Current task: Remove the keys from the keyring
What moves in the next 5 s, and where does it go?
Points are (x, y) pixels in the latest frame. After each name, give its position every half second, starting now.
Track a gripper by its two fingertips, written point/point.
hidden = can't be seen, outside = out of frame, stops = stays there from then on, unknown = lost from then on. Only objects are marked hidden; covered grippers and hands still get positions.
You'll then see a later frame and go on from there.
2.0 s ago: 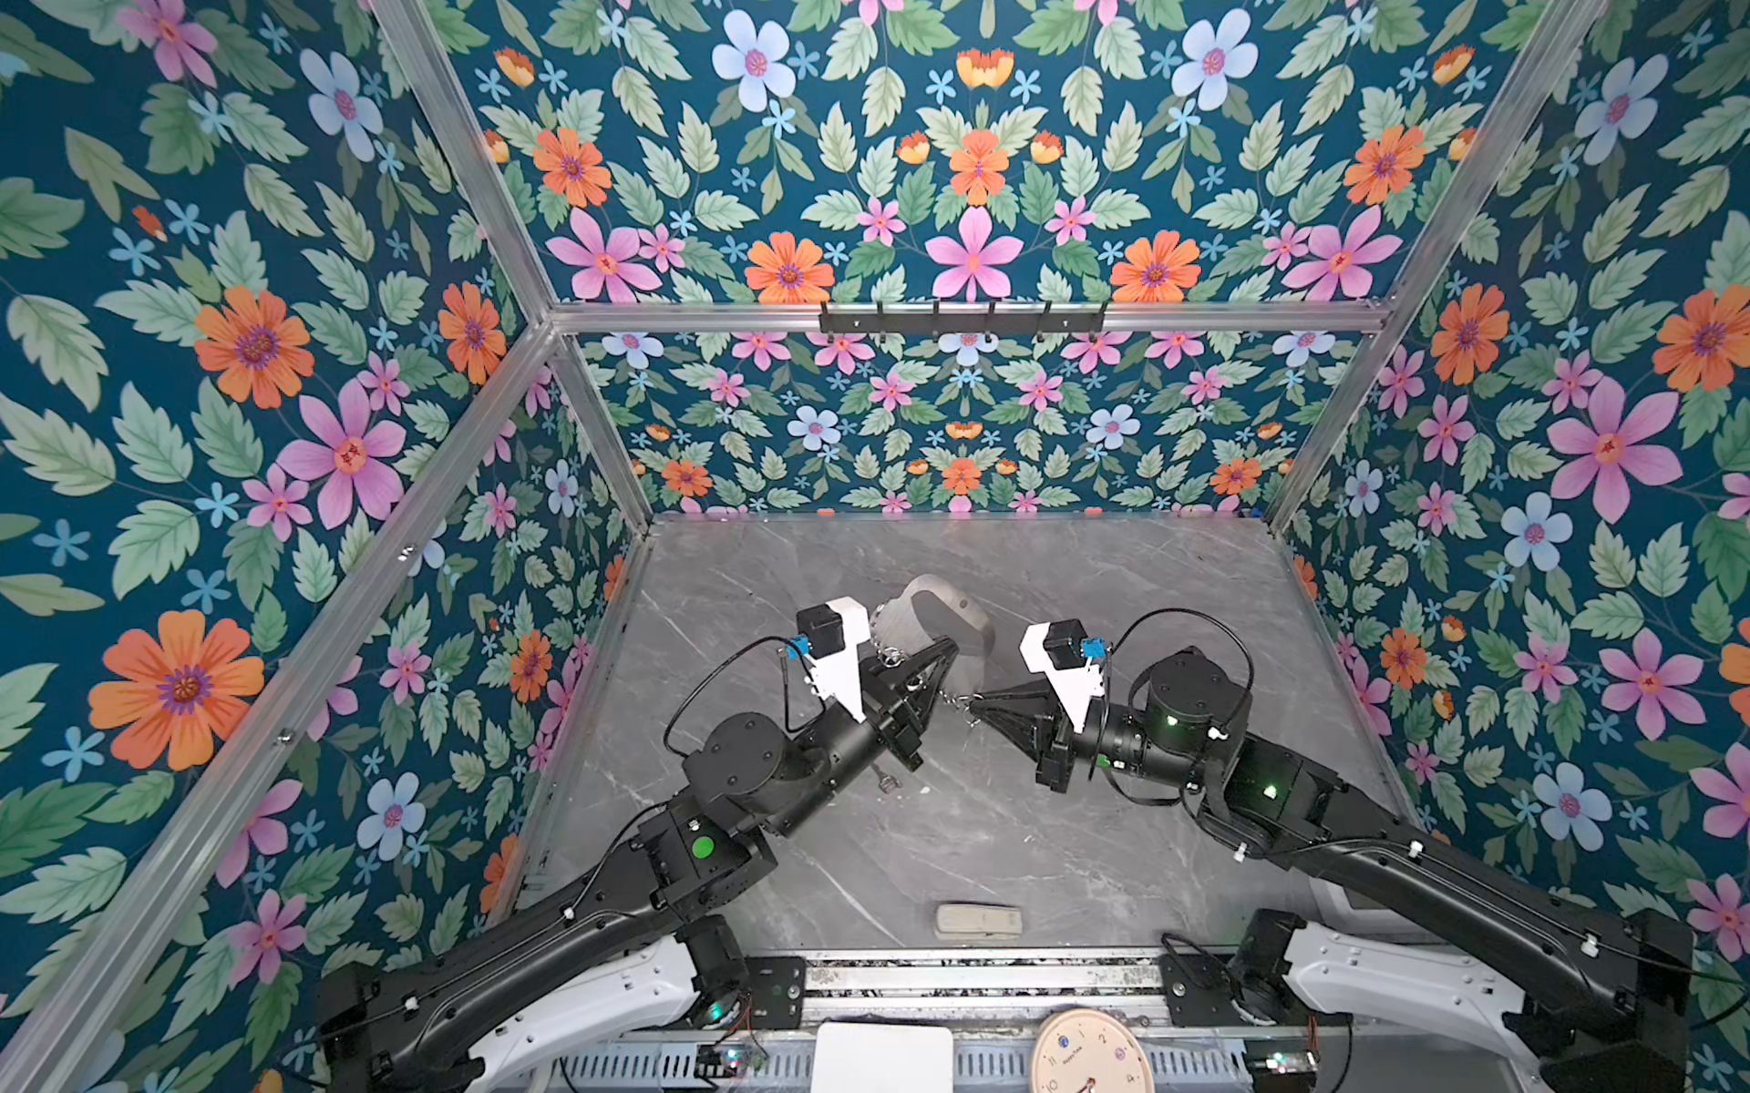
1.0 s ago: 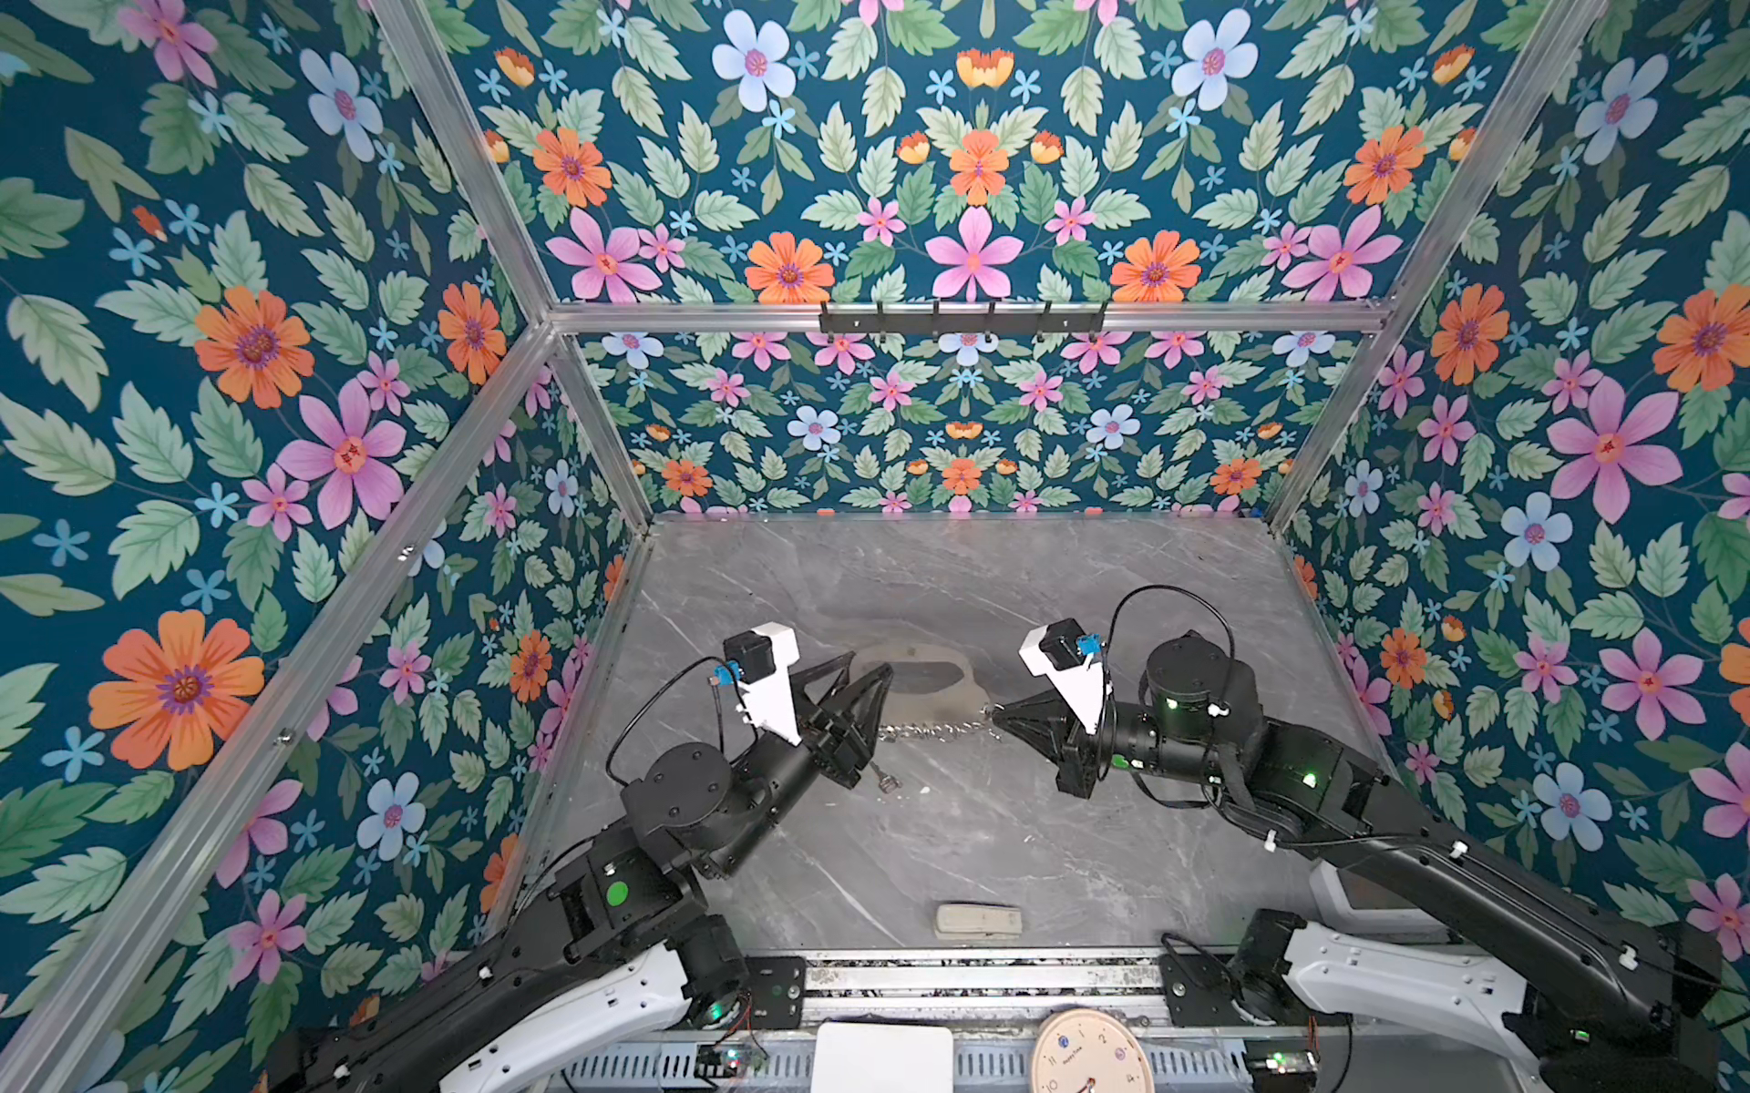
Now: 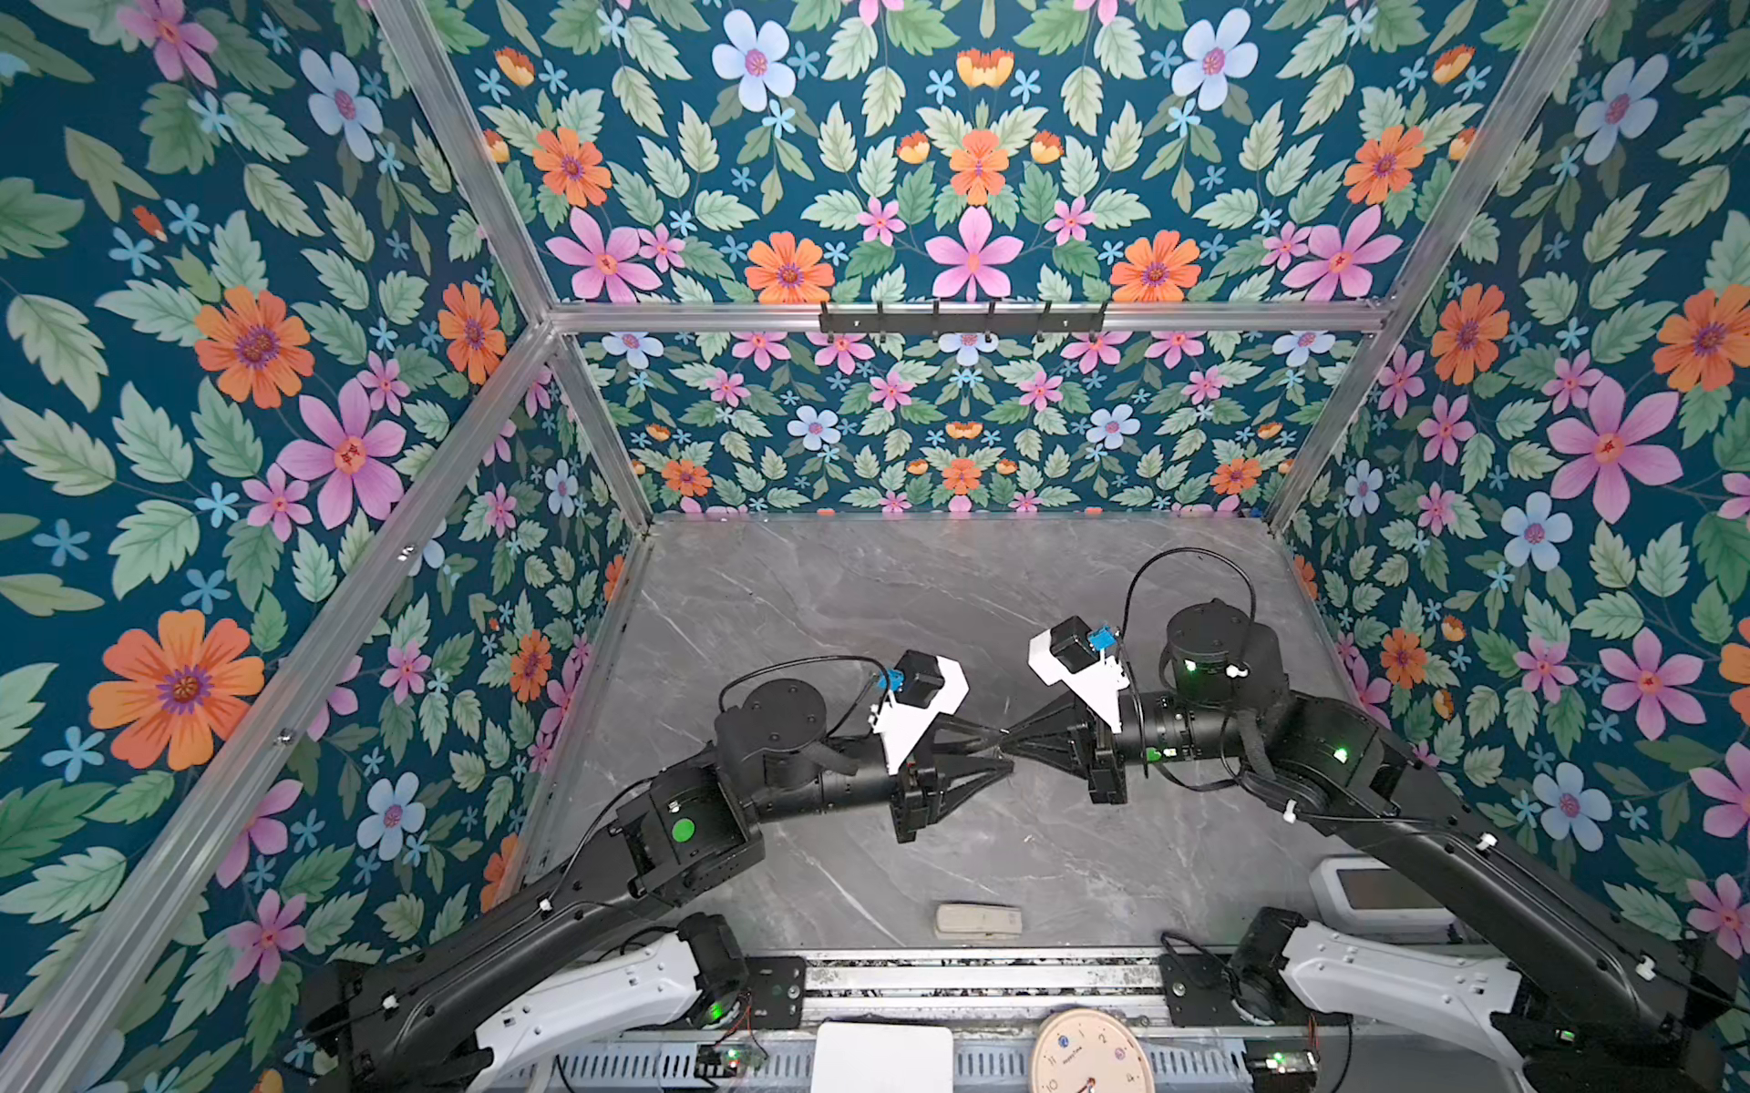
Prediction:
metal keyring plate with small rings: (993, 743) (998, 752) (992, 785) (983, 812) (980, 812) (976, 812) (978, 817) (980, 824) (997, 799) (969, 763) (974, 738)
robot's left gripper: (1002, 739)/(1013, 765) (986, 721)/(994, 741) (1004, 749)/(1006, 758) (1007, 752)/(1007, 752) (1009, 752)/(1009, 752) (1004, 752)/(1004, 752) (1007, 765)/(1007, 765) (1004, 757)/(1004, 757) (999, 737)/(999, 737) (987, 705)/(987, 705) (981, 700)/(981, 700)
robot's right gripper: (1001, 743)/(1001, 742) (1005, 754)/(1005, 753) (1004, 756)/(1004, 755) (1004, 755)/(1004, 755) (1004, 753)/(1004, 752) (1009, 754)/(1013, 719) (1038, 760)/(1042, 722) (1034, 787)/(1032, 748) (1019, 777)/(1020, 738) (1003, 744)/(1011, 711) (992, 744)/(1005, 704)

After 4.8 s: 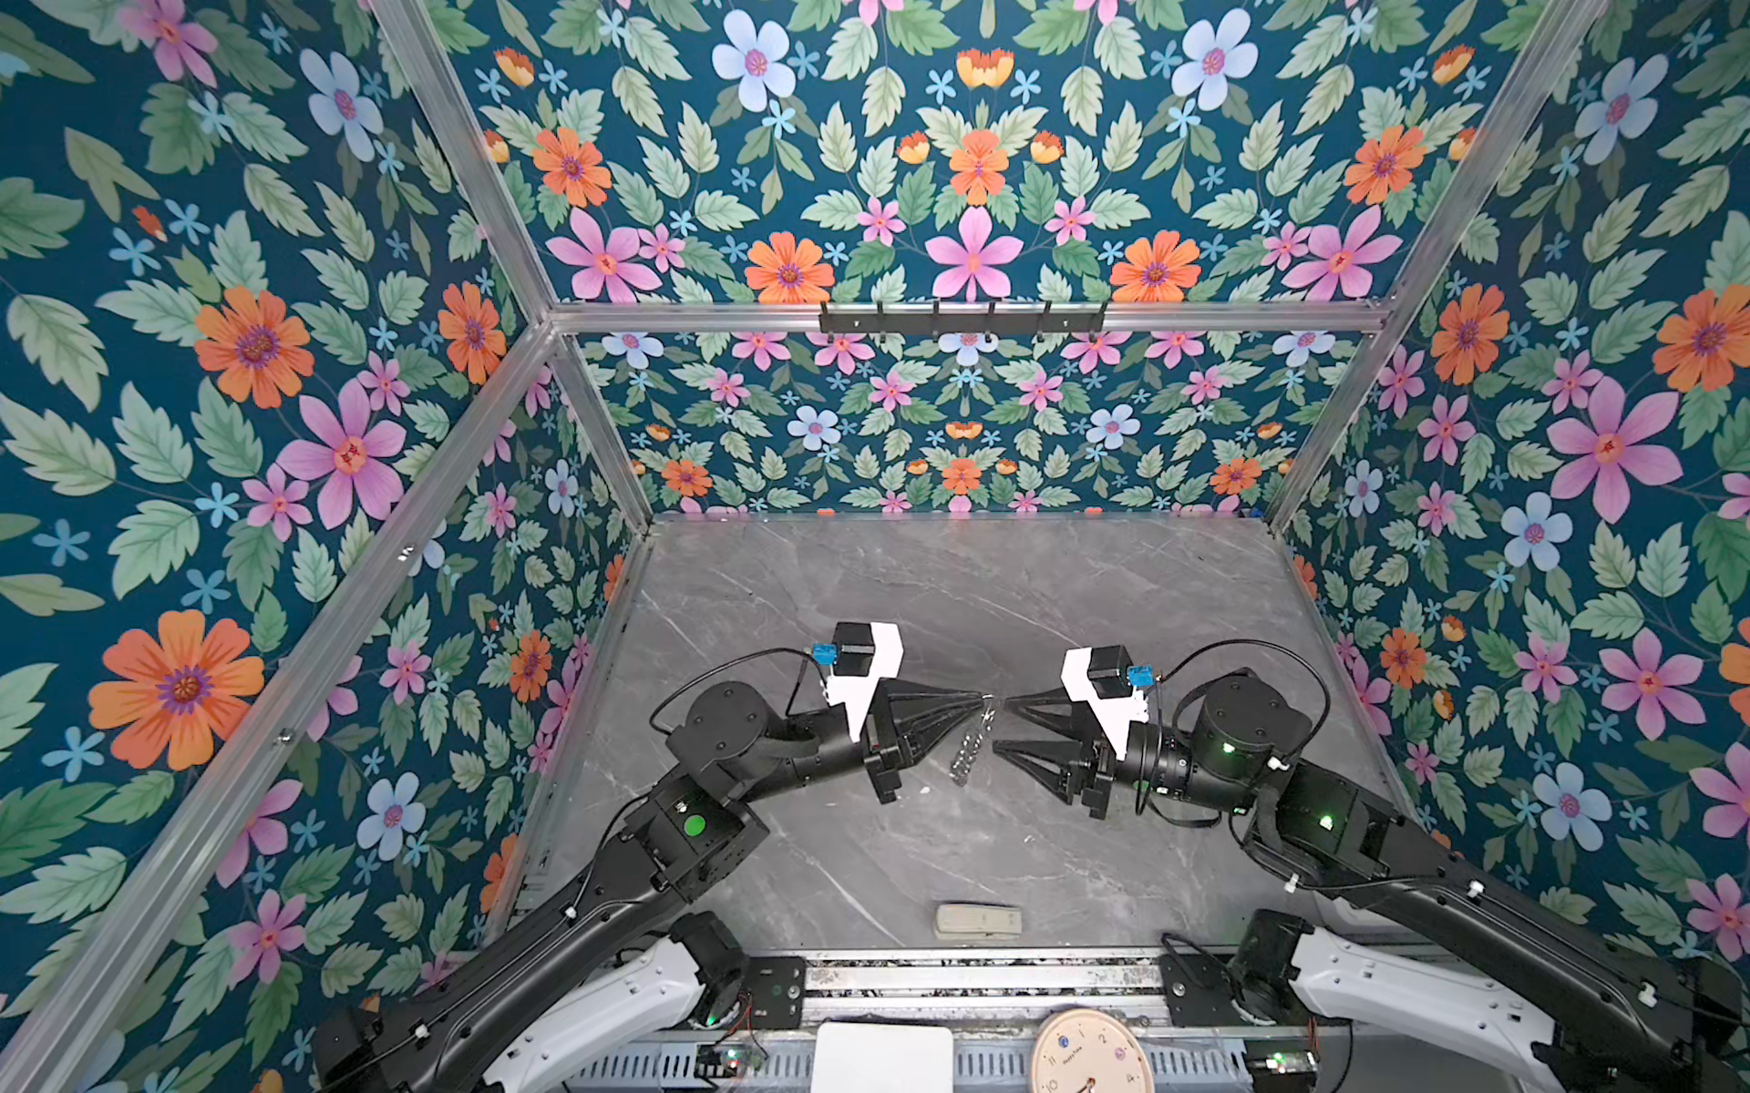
metal keyring plate with small rings: (971, 738) (982, 738) (968, 762) (974, 762) (972, 767) (979, 758) (981, 779) stops
robot's left gripper: (982, 700)/(982, 700) (978, 695)/(978, 695) (977, 695)/(977, 695) (977, 696)/(977, 696) (975, 700)/(975, 700) (978, 713)/(978, 713) (980, 722)/(980, 722) (984, 735)/(984, 735) (990, 750)/(990, 750) stops

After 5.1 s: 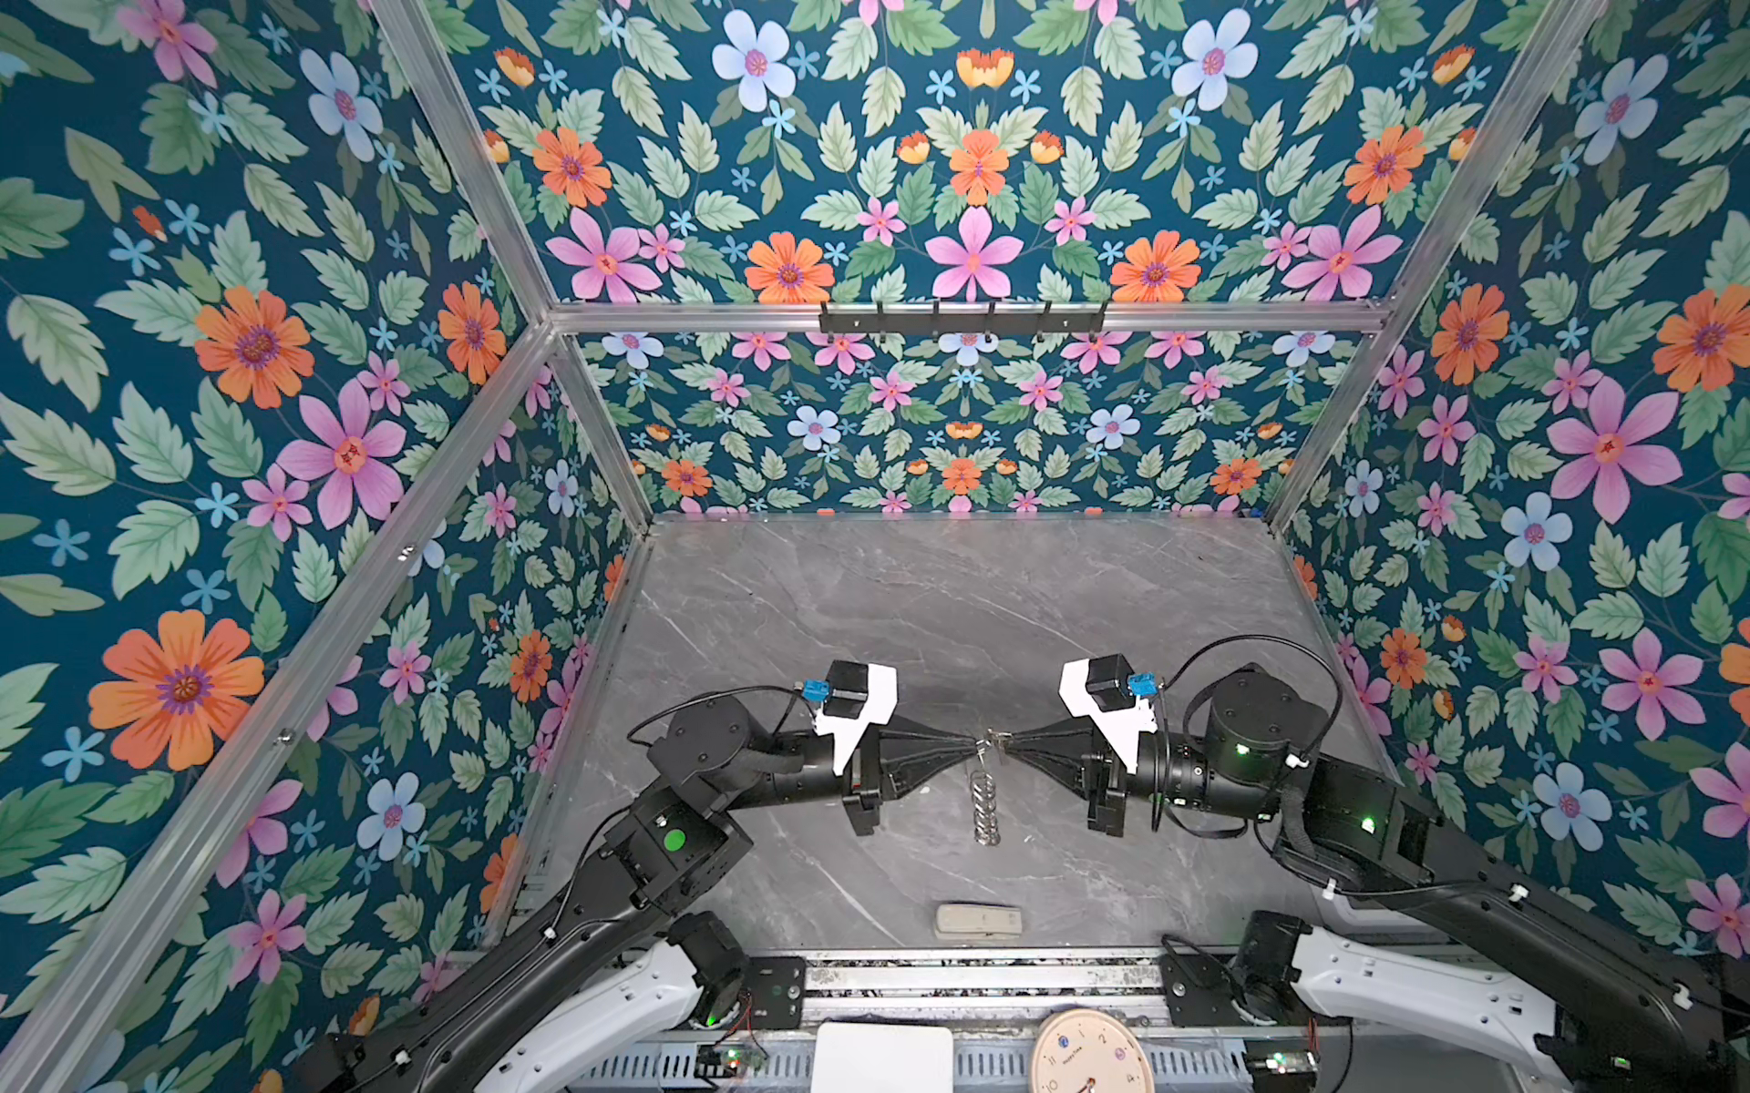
metal keyring plate with small rings: (982, 790) (979, 792) (980, 797) (981, 800) (979, 792) (982, 798) (995, 773) (1007, 761) (1009, 768) (998, 802) (985, 809)
robot's left gripper: (978, 749)/(978, 749) (978, 743)/(978, 743) (989, 753)/(989, 753) (990, 746)/(990, 746) (986, 743)/(986, 743) (985, 739)/(985, 739) (980, 717)/(984, 750) (1004, 717)/(1007, 748) (1010, 733)/(1011, 739) (1004, 739)/(1004, 739) (996, 735)/(996, 735)
robot's right gripper: (1007, 743)/(1007, 741) (1001, 749)/(1001, 748) (1022, 772)/(1029, 735) (1022, 762)/(1027, 721) (998, 758)/(999, 736) (996, 745)/(996, 744) (1017, 707)/(1018, 706) (1022, 720)/(1022, 719) (1017, 729)/(1016, 728) (1015, 731)/(1014, 710) (1025, 737)/(1025, 703)

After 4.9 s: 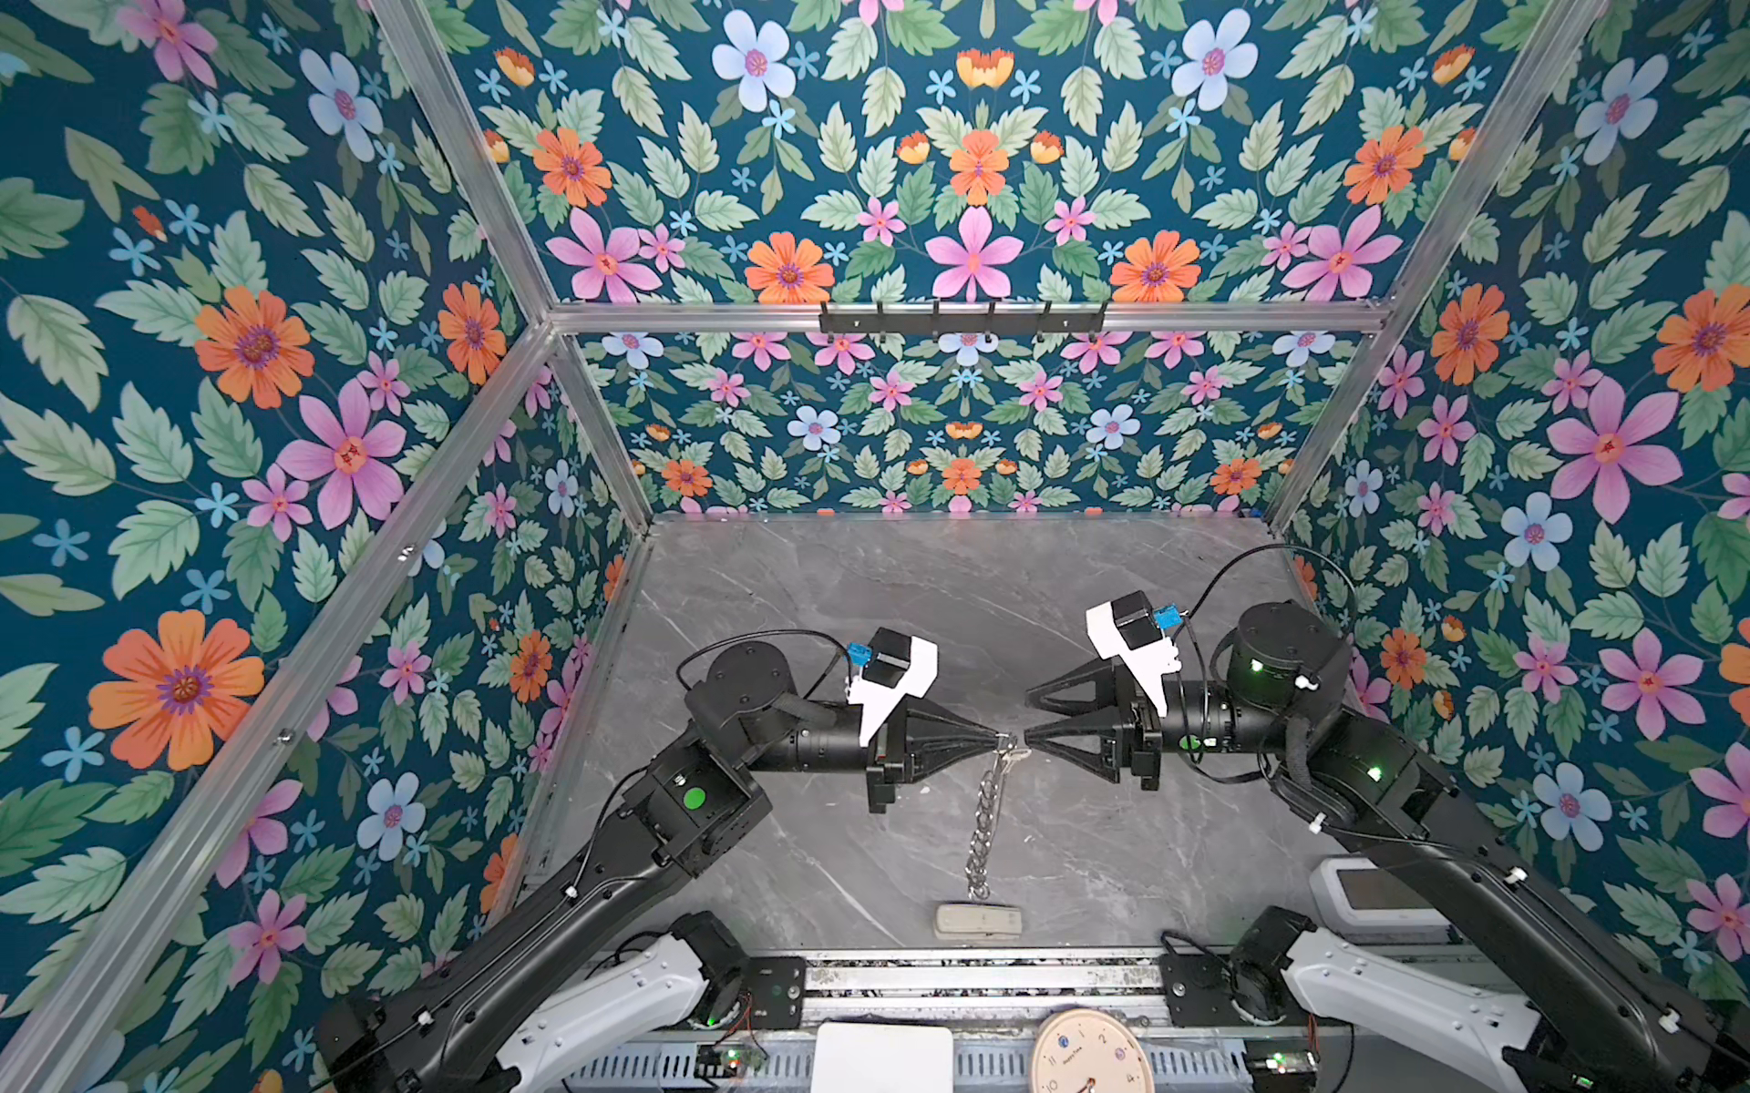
metal keyring plate with small rings: (984, 820) (987, 768) (984, 770) (970, 769) (977, 769) (978, 766) (974, 776) (974, 776) (975, 778) (990, 781) (997, 784)
robot's right gripper: (1026, 733)/(1027, 699) (1020, 751)/(1018, 713) (1007, 730)/(1007, 724) (998, 731)/(998, 730) (999, 758)/(1001, 728) (1033, 737)/(1038, 699) (1004, 722)/(1006, 695) (999, 726)/(999, 712) (997, 716)/(997, 715) stops

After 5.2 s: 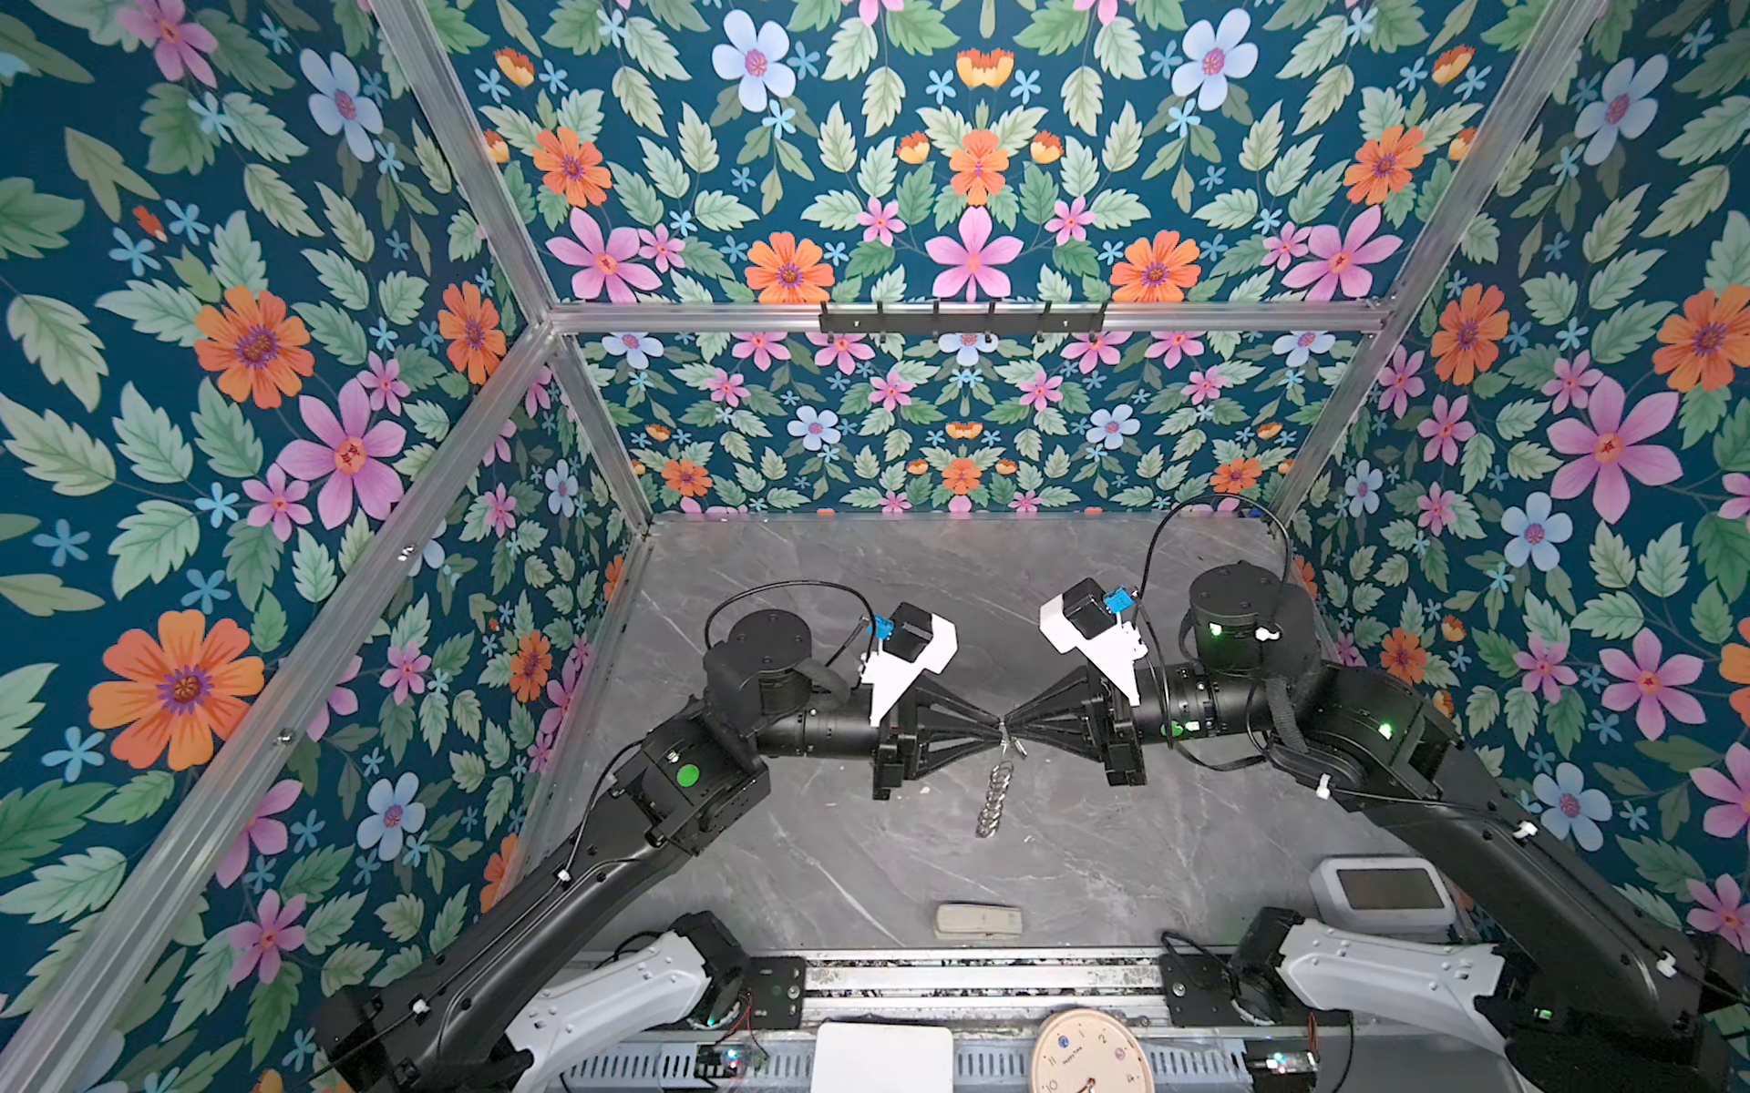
robot's right gripper: (1008, 725)/(1008, 724) (1006, 724)/(1006, 723) (1002, 717)/(1003, 704) (1034, 737)/(1040, 705) (1021, 756)/(1025, 715) (1010, 740)/(1013, 725) (1014, 735)/(1014, 734) (1006, 743)/(1006, 742) (999, 753)/(999, 752) (1036, 778)/(1040, 740) (1002, 723)/(1005, 701)

